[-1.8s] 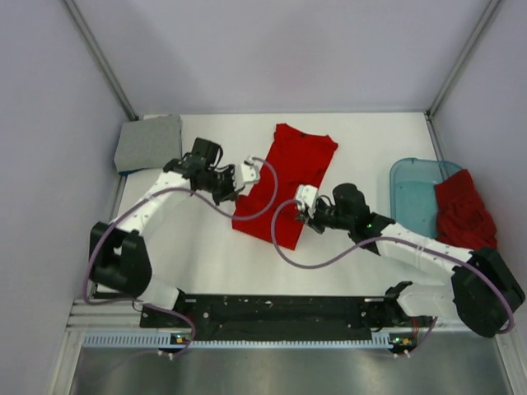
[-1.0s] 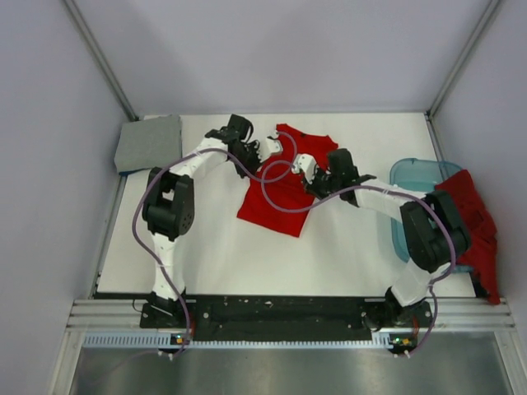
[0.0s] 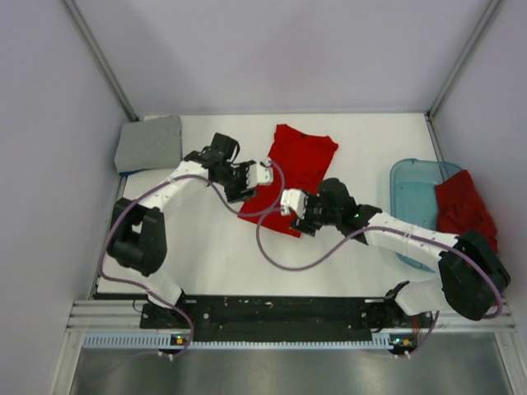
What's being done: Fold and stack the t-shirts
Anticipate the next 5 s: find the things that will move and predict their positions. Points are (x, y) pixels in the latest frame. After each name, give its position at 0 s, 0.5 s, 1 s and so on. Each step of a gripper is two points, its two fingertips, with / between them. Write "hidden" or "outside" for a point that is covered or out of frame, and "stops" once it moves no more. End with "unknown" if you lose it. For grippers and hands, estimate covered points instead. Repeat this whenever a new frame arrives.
red t-shirt: (287, 180) (291, 179) (291, 179) (279, 219) (278, 227) (278, 217) (280, 207) (283, 204) stops
robot's left gripper: (247, 184)/(248, 200) (248, 202)/(243, 221) (245, 210)/(245, 210) (227, 248)/(227, 248) (239, 221)/(239, 221) (251, 188)/(251, 188) (253, 174)/(255, 177) (243, 157)/(253, 164) (264, 173)/(265, 174) (256, 163)/(260, 166) (238, 170)/(257, 174)
robot's right gripper: (295, 222)/(299, 205) (293, 242)/(293, 225) (296, 230)/(296, 230) (293, 276)/(293, 275) (311, 233)/(312, 233) (318, 202)/(318, 202) (317, 193)/(318, 192) (326, 180)/(340, 178) (318, 196)/(325, 197) (313, 191)/(321, 193) (312, 192)/(326, 195)

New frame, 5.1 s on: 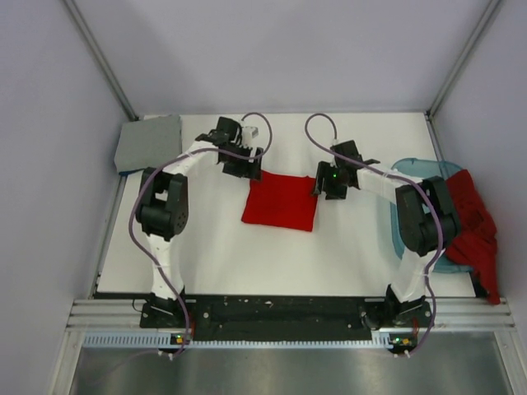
red t-shirt: (281, 201) (282, 202) (254, 193) (198, 166) (182, 145) (175, 131) (166, 129) (144, 131) (137, 136) stops
robot's left gripper: (242, 176)/(261, 180) (263, 188)/(263, 188) (229, 174)/(229, 174) (183, 140)/(183, 140) (168, 119)/(168, 119) (154, 107)/(154, 107) (141, 104)/(141, 104) (124, 108)/(124, 108) (115, 113)/(138, 126) (158, 127)/(177, 140) (165, 145)/(168, 147)
robot's right gripper: (312, 194)/(325, 198) (309, 196)/(323, 199) (320, 184)/(346, 187) (330, 194)/(358, 195) (333, 194)/(361, 195) (336, 197)/(365, 197) (337, 198)/(365, 197) (337, 198)/(366, 197) (336, 200)/(365, 198) (334, 201)/(362, 199) (335, 205)/(363, 203)

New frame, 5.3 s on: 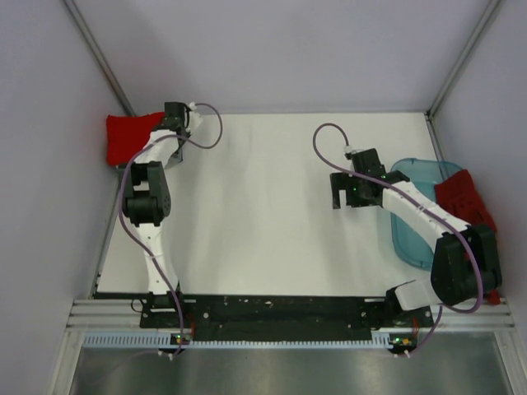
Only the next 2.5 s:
robot's left gripper: (167, 146)/(167, 146) (163, 149)/(166, 152) (179, 164)/(192, 181) (188, 183)/(211, 201) (176, 204)/(204, 209) (176, 204)/(204, 209)
robot's right gripper: (335, 205)/(363, 202) (334, 207)/(362, 204) (335, 208)/(363, 205) (340, 204)/(368, 200) (344, 207)/(372, 203) (345, 203)/(373, 200)

